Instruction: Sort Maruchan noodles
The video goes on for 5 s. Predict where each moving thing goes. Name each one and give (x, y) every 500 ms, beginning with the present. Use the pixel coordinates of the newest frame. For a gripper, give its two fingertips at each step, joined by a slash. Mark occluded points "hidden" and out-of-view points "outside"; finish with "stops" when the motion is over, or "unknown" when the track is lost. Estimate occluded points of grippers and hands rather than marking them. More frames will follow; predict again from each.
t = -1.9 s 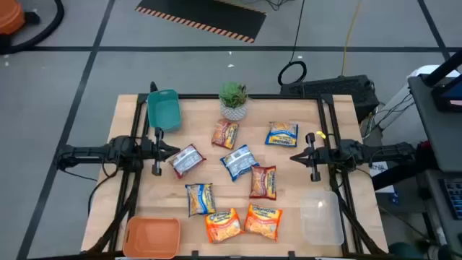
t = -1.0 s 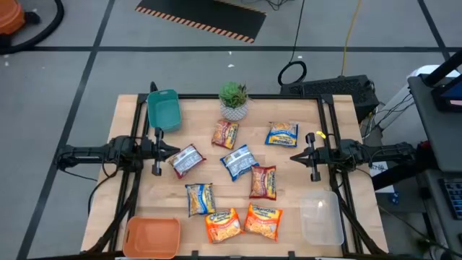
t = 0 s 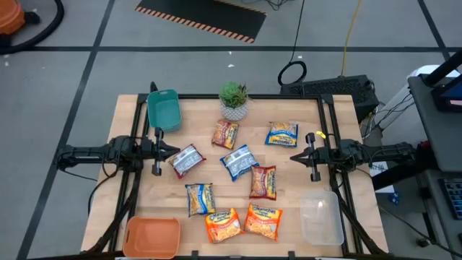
robot's right gripper: (290, 159)/(290, 159) (290, 159)/(290, 159) (290, 159)/(290, 159) (290, 159)/(290, 159) (290, 159)/(290, 159) (290, 159)/(290, 159) (290, 159)/(290, 159) (290, 159)/(290, 159) (289, 151)/(289, 151) (280, 145)/(280, 145) (276, 145)/(279, 141)

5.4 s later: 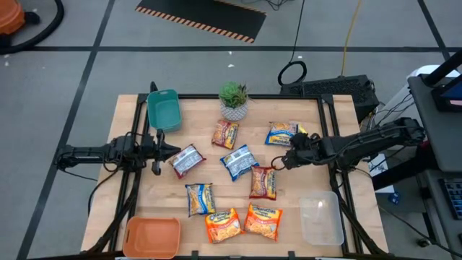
blue and yellow noodle packet: (282, 134) (282, 134) (282, 134) (280, 133) (279, 132) (274, 131) (268, 139) (261, 139) (257, 142) (255, 146) (254, 151)
robot's left gripper: (181, 150)/(181, 151) (181, 149)/(181, 150) (181, 146)/(181, 148) (181, 146)/(181, 147) (181, 146)/(181, 147) (181, 146)/(181, 147) (181, 146)/(181, 147) (180, 149)/(180, 150) (178, 153)/(178, 154) (182, 150)/(183, 161) (199, 159)/(199, 175)
robot's right gripper: (288, 149)/(297, 143) (293, 151)/(303, 146) (291, 150)/(299, 145) (290, 146)/(297, 141) (290, 143)/(290, 143) (281, 140)/(281, 140) (271, 138)/(271, 138) (265, 138)/(265, 138) (263, 140)/(263, 140) (260, 147)/(260, 147) (258, 150)/(258, 150)

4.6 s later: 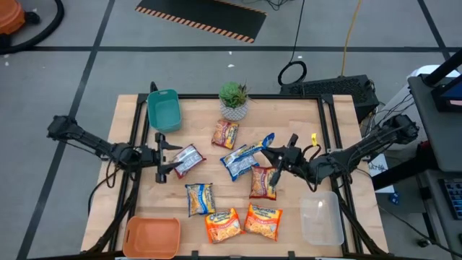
blue and yellow noodle packet: (255, 147) (254, 152) (255, 155) (255, 161) (254, 167) (255, 171) (255, 172) (254, 181) (254, 186) stops
robot's left gripper: (184, 150)/(184, 164) (204, 161)/(204, 177) (220, 160)/(223, 178) (234, 162)/(238, 184) (245, 163)/(251, 185) (248, 165)/(251, 177) (248, 171)/(250, 178) (247, 180)/(248, 187) (248, 187)/(248, 194) (248, 185)/(248, 192) (249, 179)/(250, 186)
robot's right gripper: (259, 148)/(259, 148) (259, 151)/(259, 151) (260, 155)/(260, 155) (260, 160)/(260, 160) (260, 168)/(260, 168) (262, 175)/(262, 175) (262, 175)/(264, 169) (270, 182)/(273, 168) (267, 191)/(270, 174) (258, 191)/(262, 176) (259, 189)/(262, 179)

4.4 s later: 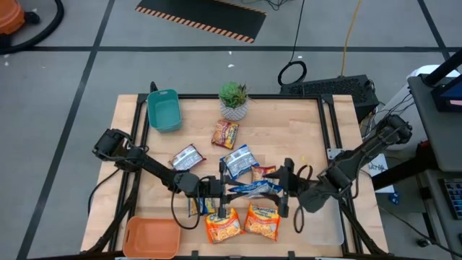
blue and yellow noodle packet: (255, 188) (257, 187) (259, 185) (261, 183) (282, 190) (302, 197) (318, 203) (318, 204) (318, 205) (317, 212) (317, 219)
robot's left gripper: (248, 186)/(248, 193) (249, 179)/(250, 186) (249, 180)/(250, 187) (246, 175)/(247, 194) (228, 170)/(229, 188) (225, 172)/(226, 189) (225, 171)/(227, 189) (226, 170)/(228, 188) (226, 169)/(228, 186) (225, 165)/(227, 182) (226, 162)/(228, 180)
robot's right gripper: (260, 192)/(263, 176) (259, 189)/(262, 179) (260, 188)/(262, 181) (268, 190)/(269, 183) (294, 204)/(295, 198) (320, 219)/(321, 213) (336, 208)/(338, 201) (334, 204)/(336, 196) (333, 205)/(336, 195) (320, 201)/(323, 195) (291, 184)/(294, 177)

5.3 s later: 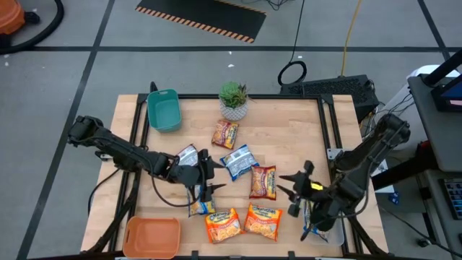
dark red noodle packet: (263, 182) (263, 182) (263, 182) (263, 182) (263, 182) (264, 182) (263, 181) (260, 175) (258, 168) (248, 163) (243, 162)
robot's left gripper: (224, 167)/(225, 184) (219, 172)/(220, 189) (218, 172)/(219, 188) (216, 171)/(217, 188) (212, 176)/(213, 192) (213, 175)/(214, 192) (214, 171)/(216, 187) (215, 169)/(216, 185) (215, 169)/(217, 185) (223, 166)/(227, 182) (231, 165)/(237, 180)
robot's right gripper: (277, 183)/(279, 176) (268, 179)/(271, 172) (249, 181)/(251, 174) (249, 171)/(252, 165) (247, 172)/(252, 166) (250, 170)/(257, 163) (253, 173)/(258, 167) (260, 170)/(260, 170) (248, 161)/(248, 161) (242, 153)/(242, 153) (243, 153)/(243, 153)

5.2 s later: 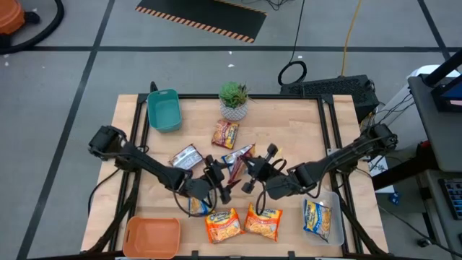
dark red noodle packet: (241, 163) (238, 166) (237, 168) (235, 173) (224, 176) (202, 190) (174, 224) (161, 227) (153, 224) (153, 230) (156, 235)
robot's left gripper: (234, 164)/(241, 179) (230, 159)/(239, 173) (234, 164)/(239, 172) (236, 169)/(239, 175) (222, 171)/(224, 179) (198, 189)/(199, 197) (169, 220)/(167, 229) (153, 222)/(147, 230) (152, 222)/(146, 226) (155, 224)/(148, 227) (158, 233)/(150, 233)
robot's right gripper: (241, 156)/(241, 156) (238, 160)/(238, 160) (237, 160)/(237, 160) (234, 168)/(236, 162) (254, 180)/(258, 166) (263, 184)/(268, 170) (267, 192)/(271, 178) (267, 191)/(270, 178) (267, 191)/(271, 178) (267, 191)/(271, 177) (266, 187)/(270, 174)

